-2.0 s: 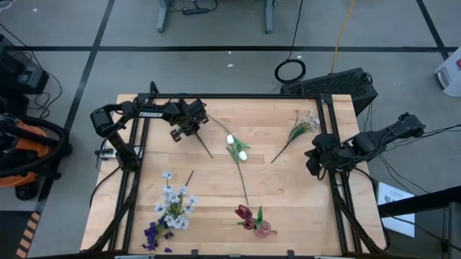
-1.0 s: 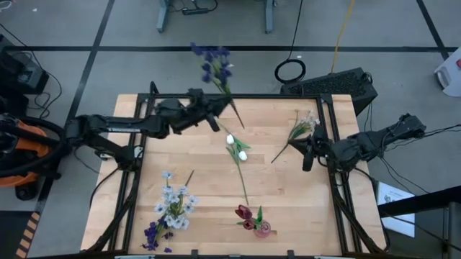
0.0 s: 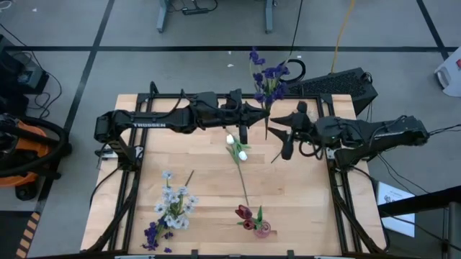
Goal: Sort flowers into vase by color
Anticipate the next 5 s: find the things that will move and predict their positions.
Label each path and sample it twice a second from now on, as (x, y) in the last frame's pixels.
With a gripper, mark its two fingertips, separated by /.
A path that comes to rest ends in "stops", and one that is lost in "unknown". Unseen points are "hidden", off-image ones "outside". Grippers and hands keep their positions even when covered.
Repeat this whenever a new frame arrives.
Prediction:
purple iris bunch: (269, 86) (269, 88) (269, 90) (271, 93) (298, 84) (313, 118) (307, 178) (293, 201) (277, 214) (279, 222) (283, 227)
robot's left gripper: (269, 112)/(269, 112) (268, 114)/(269, 115) (268, 114)/(269, 116) (267, 111)/(269, 118) (247, 111)/(248, 119) (230, 126)/(232, 134) (225, 148)/(227, 153) stops
robot's right gripper: (267, 127)/(269, 120) (261, 126)/(264, 119) (263, 123)/(263, 122) (263, 122)/(263, 121) (278, 118)/(278, 118) (291, 151)/(291, 151) (289, 201)/(289, 201) (275, 220)/(275, 220) (267, 222)/(267, 221) (265, 228)/(266, 225) (268, 233)/(269, 225)

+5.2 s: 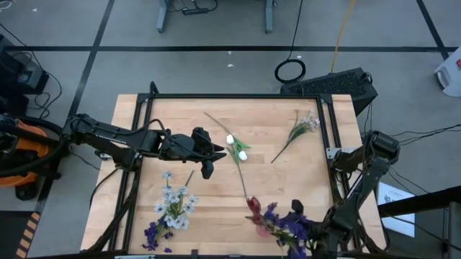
robot's left gripper: (224, 148)/(226, 154) (224, 148)/(226, 154) (224, 148)/(226, 154) (227, 139)/(228, 142) (231, 129)/(232, 130) (237, 136)/(240, 138) (233, 137)/(240, 139) (232, 154)/(239, 153) (227, 154)/(234, 154) (228, 151)/(236, 150) (229, 157)/(236, 157)
robot's right gripper: (271, 233)/(272, 223) (284, 232)/(284, 220) (310, 211)/(312, 206) (313, 203)/(313, 203) (305, 199)/(305, 199) (301, 192)/(301, 192) (301, 190)/(301, 190) (300, 197)/(300, 197) stops

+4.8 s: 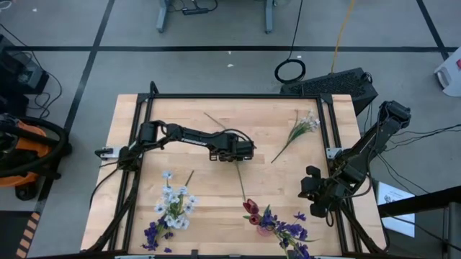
white tulip: (237, 164) (228, 167) (224, 161) (213, 152) (185, 159) (158, 165) (148, 187) (150, 194) (155, 197) (159, 200) (160, 200)
robot's left gripper: (229, 156)/(236, 156) (225, 161)/(228, 162) (226, 155)/(226, 156) (217, 140)/(218, 140) (174, 138)/(174, 138) (159, 167)/(159, 167) (150, 194)/(150, 194) (156, 204)/(156, 204) (163, 206)/(162, 208) (166, 206)/(164, 211) (167, 205)/(165, 212)
robot's right gripper: (298, 196)/(298, 196) (298, 195)/(298, 195) (297, 195)/(297, 195) (292, 189)/(292, 189) (290, 187)/(290, 187) (287, 183)/(287, 183) (284, 182)/(284, 182) (280, 186)/(280, 186) stops

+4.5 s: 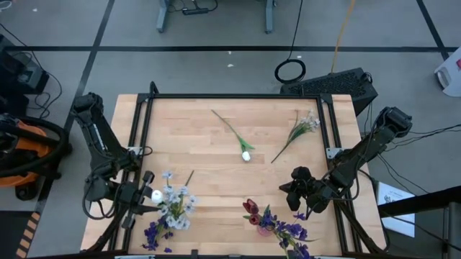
robot's left gripper: (166, 206)/(164, 211) (167, 205)/(165, 212) (168, 205)/(165, 211) (168, 205)/(165, 212) (168, 203)/(166, 210) (169, 198)/(165, 211) (166, 196)/(160, 212) (164, 187)/(159, 201) (167, 176)/(164, 190) (172, 151)/(175, 164) (176, 136)/(183, 144)
robot's right gripper: (279, 187)/(279, 187) (279, 187)/(279, 187) (279, 187)/(279, 187) (279, 187)/(279, 187) (279, 187)/(279, 187) (279, 187)/(279, 187) (279, 187)/(279, 187) (279, 187)/(279, 187) (276, 176)/(276, 176) (272, 153)/(272, 153) (269, 126)/(269, 126)

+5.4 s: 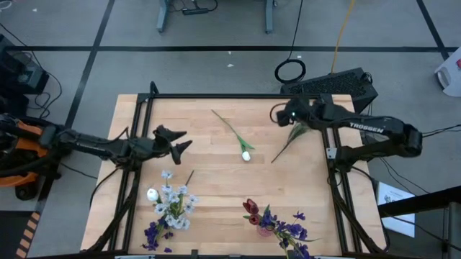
white blossom bunch: (299, 132) (299, 132) (299, 133) (298, 133) (294, 136) (288, 140) (278, 140) (252, 127) (225, 114) (204, 123) (203, 123)
robot's left gripper: (187, 133)/(192, 141) (192, 132)/(195, 142) (191, 131)/(195, 141) (187, 125)/(193, 134) (188, 131)/(192, 140) (189, 134)/(193, 143) (190, 134)/(194, 144) (199, 130)/(201, 142) (216, 130)/(217, 143) (220, 130)/(222, 143) (220, 135)/(221, 142)
robot's right gripper: (291, 109)/(291, 109) (303, 122)/(307, 122) (301, 123)/(306, 125) (291, 133)/(296, 136) (288, 141)/(293, 144) (283, 144)/(288, 145) (275, 147)/(275, 147) (260, 117)/(260, 117) (230, 128)/(230, 128) (213, 136)/(213, 136) (213, 136)/(213, 136)

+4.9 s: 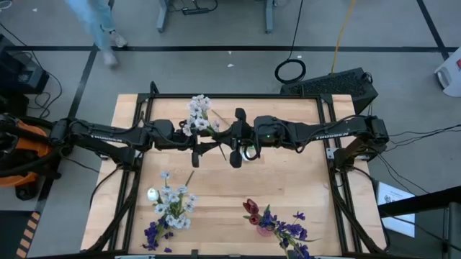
white tulip: (157, 199) (157, 199) (157, 199) (157, 199) (157, 199) (157, 199) (157, 199) (157, 203) (160, 208) (165, 208) (170, 208)
white blossom bunch: (203, 123) (203, 122) (202, 117) (174, 113) (149, 119) (139, 132) (138, 145) (138, 161) (141, 180) (149, 192) (158, 205)
robot's left gripper: (220, 134)/(221, 143) (221, 140)/(221, 141) (218, 138)/(218, 138) (190, 127)/(190, 127) (168, 141)/(168, 141) (155, 157)/(155, 158) (151, 171)/(151, 171) (158, 191)/(158, 191) (163, 206)/(163, 206) (169, 212)/(169, 212) (174, 216)/(172, 218)
robot's right gripper: (213, 136)/(213, 136) (213, 136)/(213, 136) (221, 136)/(222, 131) (263, 140)/(266, 136) (291, 150)/(291, 150) (295, 163)/(295, 163) (292, 173)/(292, 173) stops

